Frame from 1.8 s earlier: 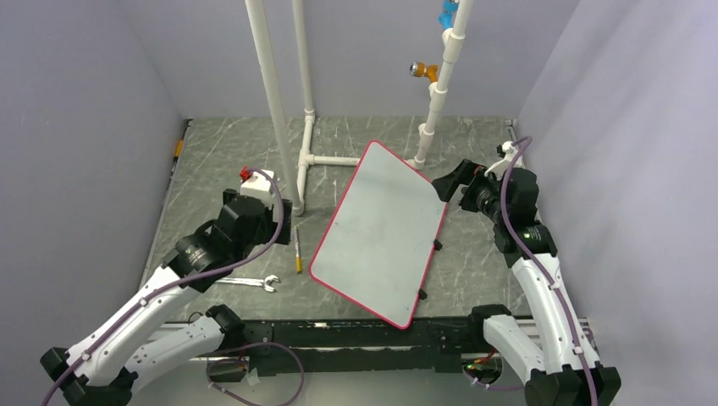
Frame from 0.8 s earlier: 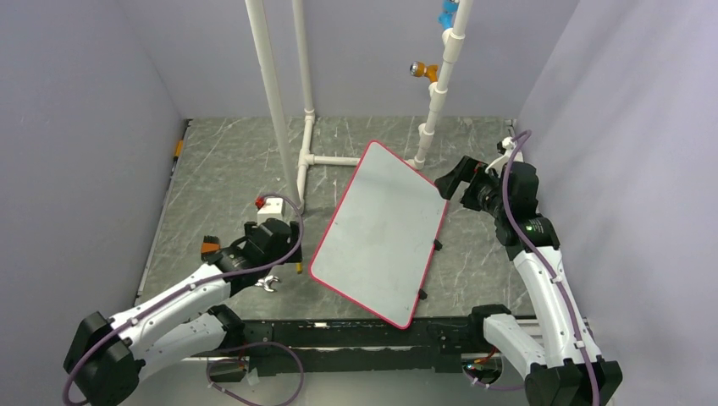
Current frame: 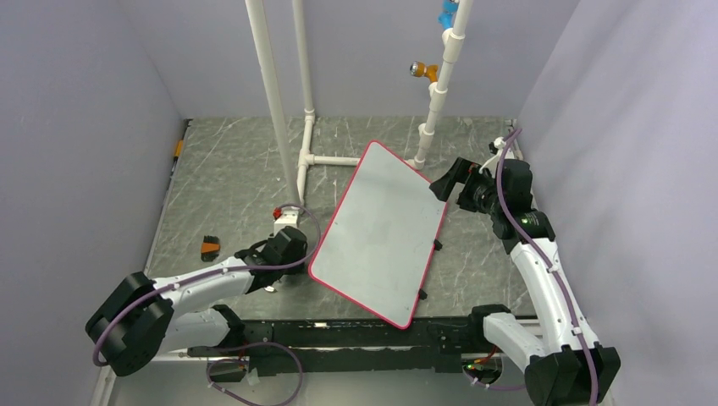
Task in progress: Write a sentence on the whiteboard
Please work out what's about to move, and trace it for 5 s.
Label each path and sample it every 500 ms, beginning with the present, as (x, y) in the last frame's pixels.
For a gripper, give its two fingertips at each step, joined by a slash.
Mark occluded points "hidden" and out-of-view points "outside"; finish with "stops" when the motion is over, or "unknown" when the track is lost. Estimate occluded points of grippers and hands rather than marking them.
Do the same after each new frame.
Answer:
white marker pen: hidden hidden (287, 221) (300, 205) (324, 197) (340, 206) (341, 210) (341, 210) hidden hidden hidden
robot's left gripper: (291, 261)/(302, 261) (300, 255)/(300, 255) (289, 246)/(289, 246) (285, 229)/(285, 229) (314, 213)/(314, 213) (326, 215)/(326, 215) (334, 215)/(334, 215) stops
robot's right gripper: (432, 185)/(459, 194) (431, 185)/(458, 194) (418, 182)/(442, 187) (386, 187)/(403, 185) (366, 200)/(376, 195) (355, 202)/(363, 198) (349, 203)/(352, 201) (347, 211)/(350, 209) stops

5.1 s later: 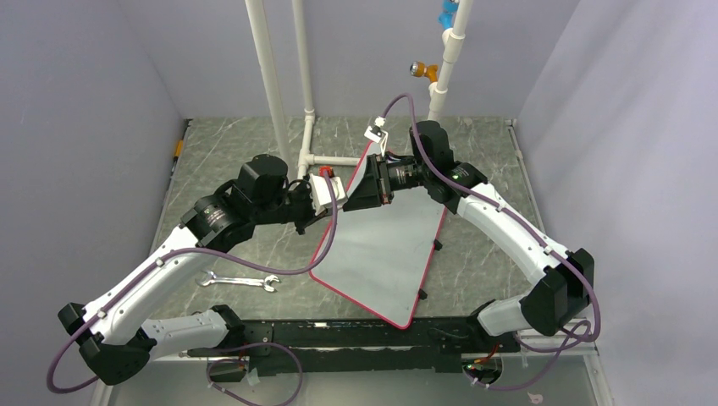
robot's left gripper: (337, 211)/(337, 211) (337, 211)/(337, 211) (337, 211)/(337, 211) (337, 211)/(337, 211) (337, 211)/(337, 211) (336, 212)/(336, 212) (334, 214)/(334, 214) (331, 199)/(338, 219) (312, 188)/(328, 226) (307, 178)/(321, 209) (322, 192)/(325, 217)
robot's right gripper: (342, 208)/(345, 207) (342, 207)/(344, 206) (342, 207)/(344, 206) (341, 206)/(344, 204) (341, 204)/(342, 204) (340, 206)/(342, 206) (340, 208)/(340, 207) (336, 211)/(337, 211) (343, 196)/(344, 196) (350, 193)/(350, 192) (351, 190)/(351, 189)

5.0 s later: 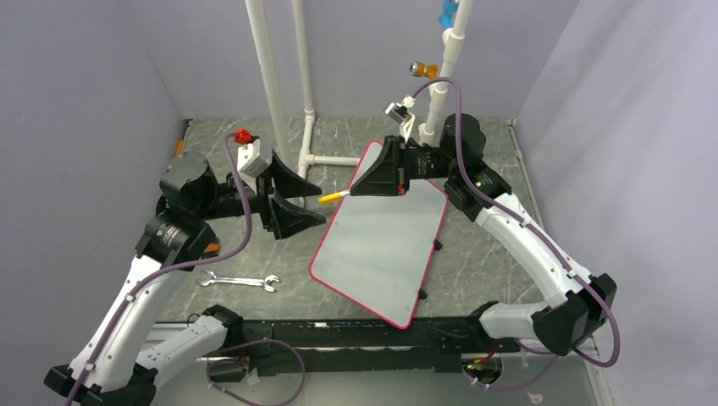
white marker pen: (351, 192) (351, 192) (354, 190) (362, 187) (375, 187) (391, 191) (408, 211) (413, 221) (415, 219) (421, 224) (425, 227)
yellow marker cap: (330, 199) (331, 198) (333, 197) (326, 199) (305, 209) (277, 225) hidden hidden (293, 271) stops
robot's left gripper: (321, 192)/(325, 217) (332, 196)/(333, 202) (340, 203)/(340, 204) (336, 204)/(336, 205) (315, 204)/(315, 205) (281, 227)/(282, 227) (285, 261)/(286, 261) (288, 267)/(290, 267) (278, 269)/(294, 266) (267, 235)/(294, 233) (306, 197)/(324, 203)
robot's right gripper: (351, 190)/(351, 189) (352, 190)/(351, 189) (355, 188)/(355, 187) (359, 188)/(358, 187) (375, 182)/(374, 181) (390, 187)/(391, 187) (410, 211)/(412, 210) (411, 219)/(413, 219) (414, 218)/(416, 217) (420, 222)/(422, 222) (424, 225)/(426, 225)

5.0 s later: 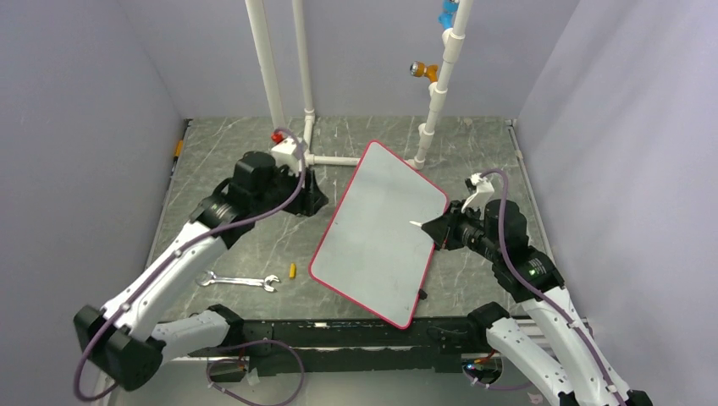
red-framed whiteboard: (380, 236) (380, 236) (381, 234) (393, 240) (399, 243) stops
white pipe frame with valves: (353, 103) (353, 103) (353, 103) (353, 103) (353, 103) (353, 103) (354, 103) (359, 101) (369, 98) (376, 96) (380, 94)
robot's left gripper: (310, 194)/(328, 200) (340, 181)/(351, 185) (362, 179)/(368, 182) (394, 181)/(401, 186) (393, 182)/(410, 201) (326, 168)/(344, 181) (321, 194)/(334, 203) (329, 206)/(339, 212) (338, 217)/(346, 222) (342, 221)/(348, 225) (350, 231)/(352, 232)

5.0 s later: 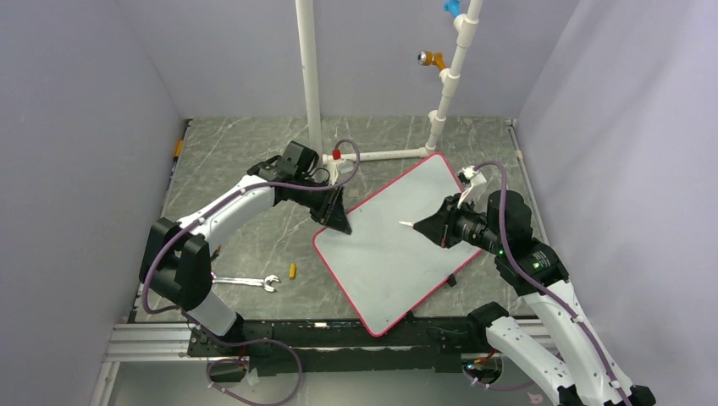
white marker pen: (416, 225) (404, 231) (376, 243) (361, 246) (362, 247) (366, 251) (369, 246) (371, 240) (372, 242) (371, 256) (363, 252)
robot's right gripper: (416, 224)/(418, 223) (404, 229)/(406, 228) (367, 244)/(369, 242) (355, 242)/(357, 240) (356, 245)/(359, 243) (364, 250)/(366, 248) (368, 236)/(370, 235) (367, 231)/(369, 230) (371, 241)/(373, 240) (367, 258)/(370, 257) (357, 247)/(359, 246)

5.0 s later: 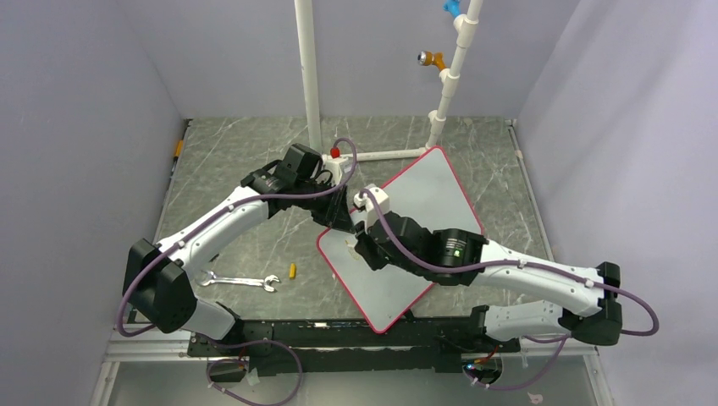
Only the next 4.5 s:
white marker pen: (362, 251) (388, 228) (382, 233) (380, 238) (380, 238) (379, 233) (379, 228) (384, 221) (384, 223) (387, 231)
robot's right gripper: (358, 246)/(360, 244) (383, 227)/(385, 226) (376, 231)/(379, 230) (374, 235)/(377, 233) (379, 243)/(381, 241) (377, 230)/(379, 228) (374, 226)/(376, 224) (382, 218)/(384, 217) (379, 220)/(381, 219) (382, 231)/(385, 230)

